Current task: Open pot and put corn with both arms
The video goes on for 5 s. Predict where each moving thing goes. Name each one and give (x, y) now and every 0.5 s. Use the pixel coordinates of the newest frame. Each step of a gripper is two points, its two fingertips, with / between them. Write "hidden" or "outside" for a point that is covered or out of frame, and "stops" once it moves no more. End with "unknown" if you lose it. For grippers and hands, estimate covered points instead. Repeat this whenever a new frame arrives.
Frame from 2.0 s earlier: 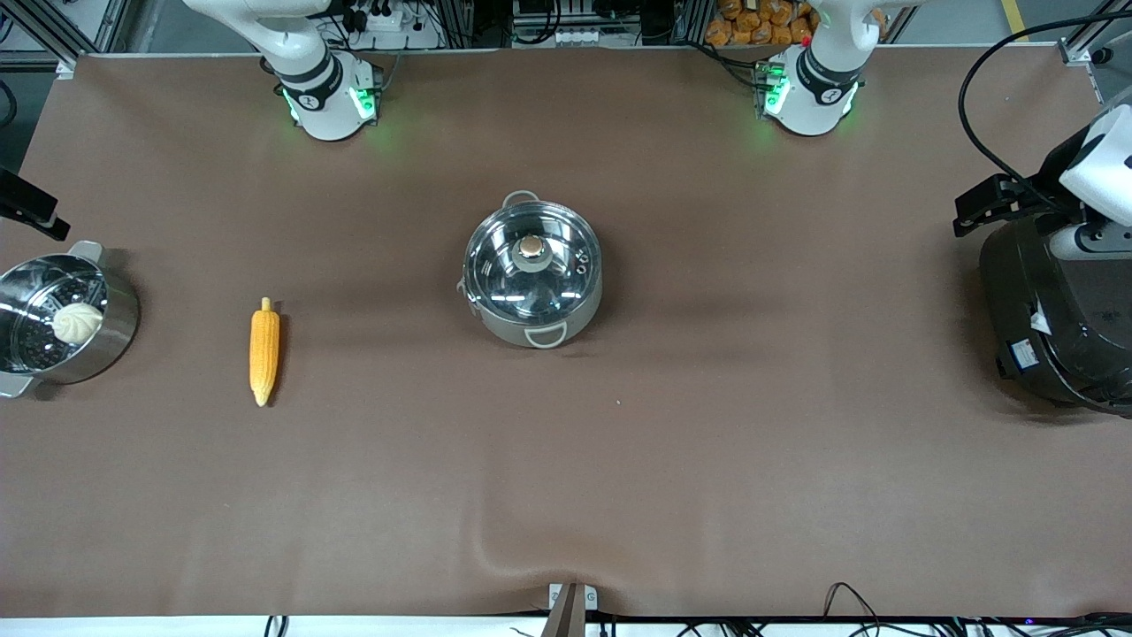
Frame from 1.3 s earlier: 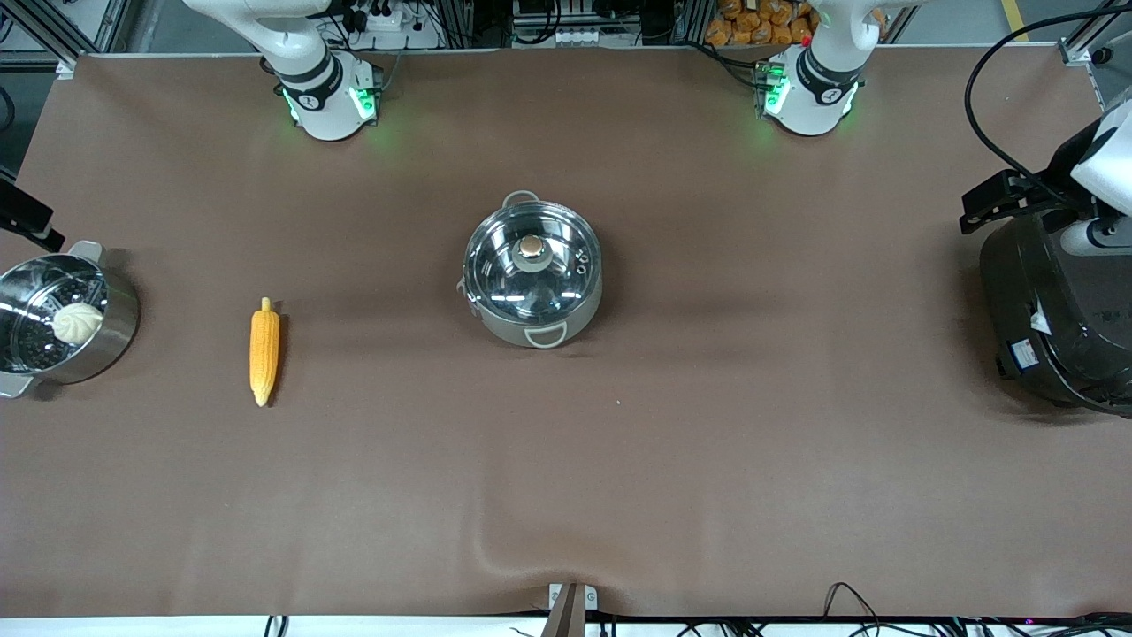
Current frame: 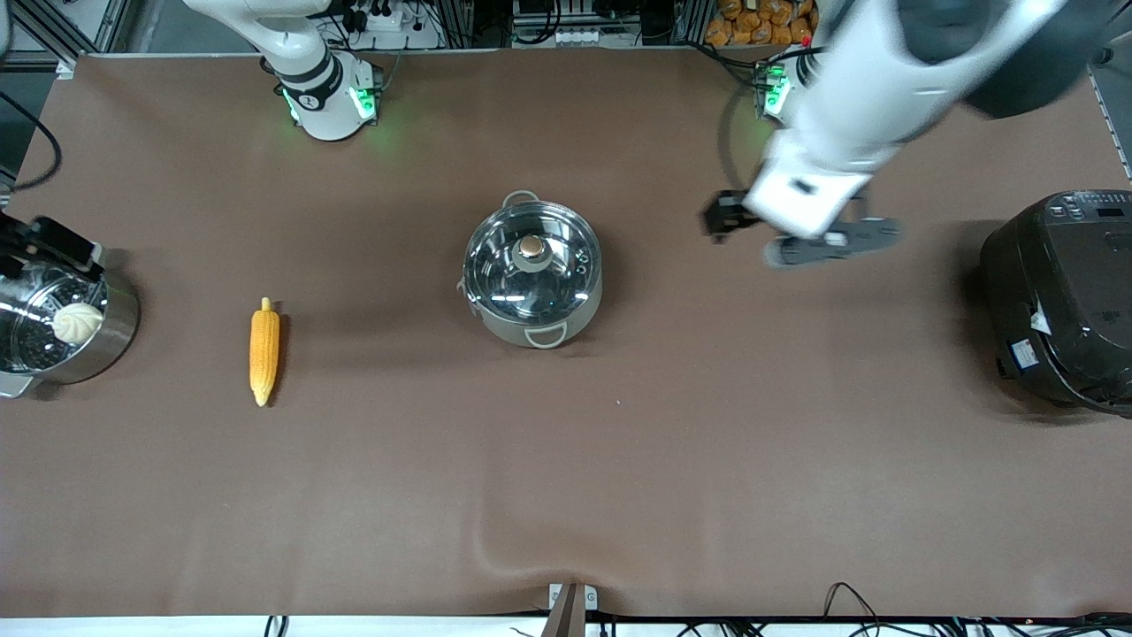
yellow corn cob: (264, 352) (264, 352) (264, 352) (264, 352) (264, 352) (264, 352) (257, 350) (249, 348) (259, 335) (281, 315) (371, 275)
glass pot lid with knob: (531, 260) (531, 260) (531, 260) (531, 260) (531, 260) (531, 260) (531, 260) (532, 260) (562, 266) (614, 276) (738, 317)
robot's left gripper: (717, 237)/(784, 224) (549, 237)/(600, 209) (514, 259)/(556, 228) (513, 263)/(554, 231) (511, 260)/(550, 229) (513, 262)/(552, 231) (517, 262)/(549, 234) (521, 261)/(541, 243) (524, 262)/(545, 244) (589, 265)/(613, 245) (755, 323)/(780, 305)
robot's right gripper: (25, 275)/(98, 279) (161, 337)/(217, 337) (209, 361)/(259, 352) (232, 363)/(278, 352) (229, 361)/(275, 349) (241, 355)/(280, 345) (257, 354)/(277, 348) (254, 349)/(271, 344) (225, 338)/(243, 333) (267, 316)/(287, 313) (365, 270)/(387, 270)

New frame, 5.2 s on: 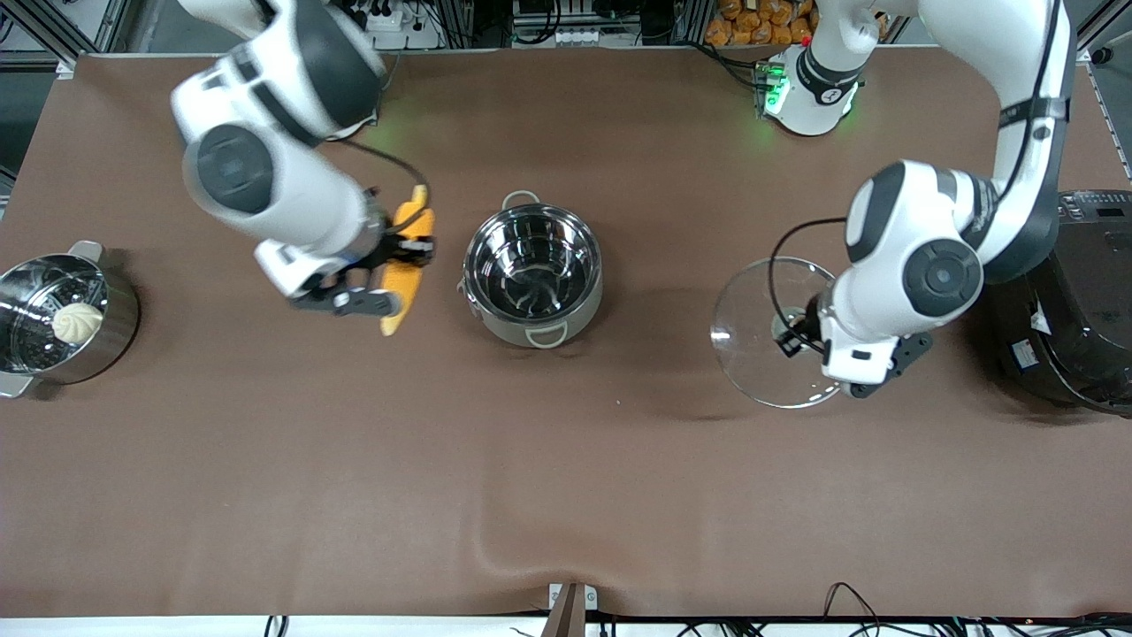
yellow corn cob: (405, 260) (499, 262) (516, 264) (531, 267) (538, 266) stops
glass pot lid with knob: (784, 333) (797, 336) (804, 334) stops
robot's left gripper: (785, 339)/(808, 321) (799, 343)/(819, 327) (815, 335)/(834, 321) (810, 334)/(835, 317) (845, 340)/(893, 316) (902, 319)/(961, 298) (944, 295)/(1009, 278) (969, 269)/(1040, 258) (959, 256)/(1033, 248) (961, 240)/(1035, 232) (958, 228)/(1032, 221)
robot's right gripper: (398, 259)/(420, 260) (490, 258)/(510, 262) (520, 252)/(539, 255) (524, 251)/(543, 254) (533, 257)/(552, 260) (521, 258)/(568, 264) (482, 277)/(534, 289) (263, 272)/(325, 280) (94, 282)/(160, 281) (57, 287)/(125, 285) (56, 275)/(124, 273)

